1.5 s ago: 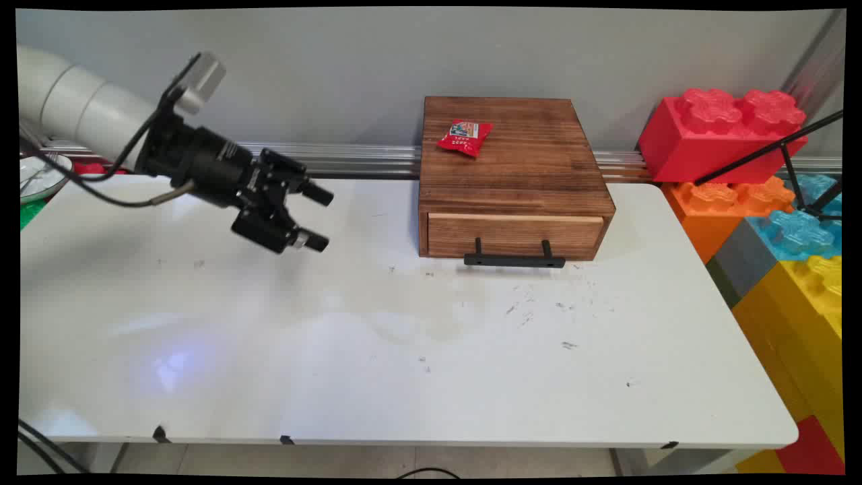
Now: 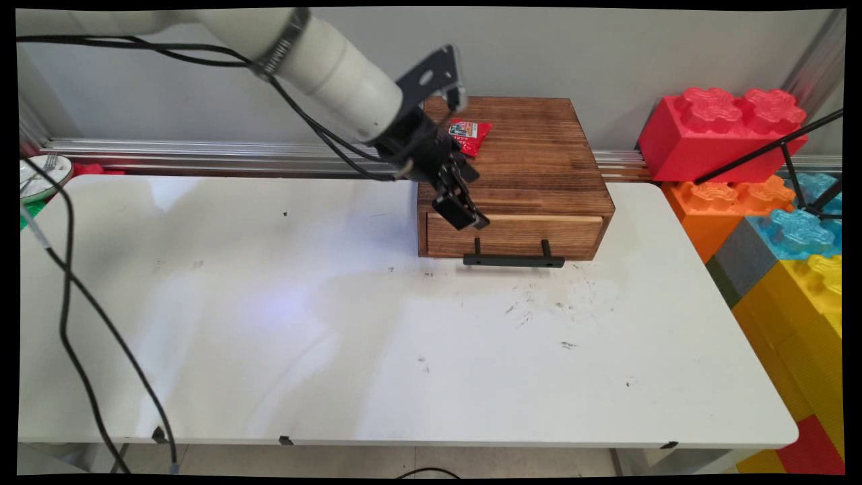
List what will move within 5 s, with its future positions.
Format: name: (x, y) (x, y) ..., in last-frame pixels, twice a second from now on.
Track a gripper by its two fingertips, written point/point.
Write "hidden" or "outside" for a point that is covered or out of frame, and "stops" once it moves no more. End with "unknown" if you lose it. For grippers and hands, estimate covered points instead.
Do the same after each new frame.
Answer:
wooden drawer with black handle: (509, 197) (509, 197) (509, 197) (509, 197) (509, 197) (509, 197) (509, 197) (511, 203) (513, 219) (516, 235) (519, 251)
black robot gripper: (477, 176)/(486, 224) (489, 205)/(489, 252) (497, 225)/(495, 272) (503, 239)/(502, 285) (508, 248)/(506, 294) (510, 254)/(509, 300) (512, 259)/(513, 305) (516, 267)/(517, 313) (515, 286)/(516, 336) (514, 306)/(515, 359) (511, 328)/(512, 384)

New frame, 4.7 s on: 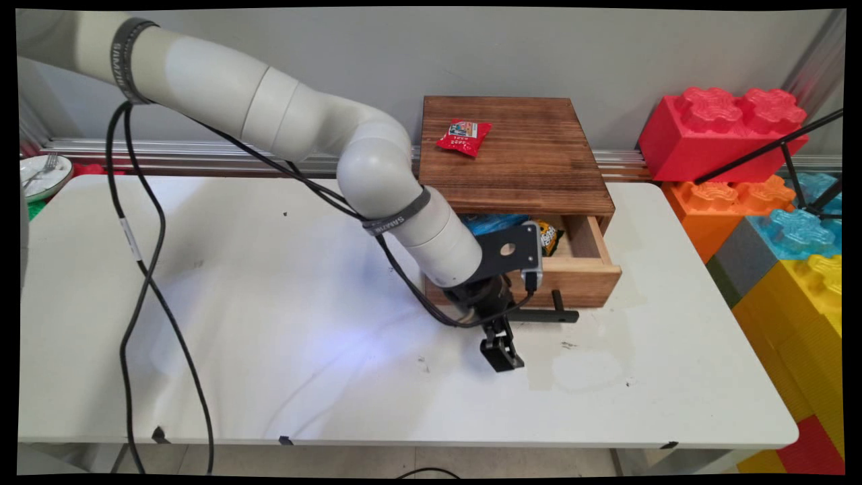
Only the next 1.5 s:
wooden drawer with black handle: (517, 240) (520, 257) (523, 274) (525, 288)
black robot gripper: (513, 313)/(515, 366) (510, 336)/(511, 393) (507, 360)/(508, 420) (505, 379)/(505, 442)

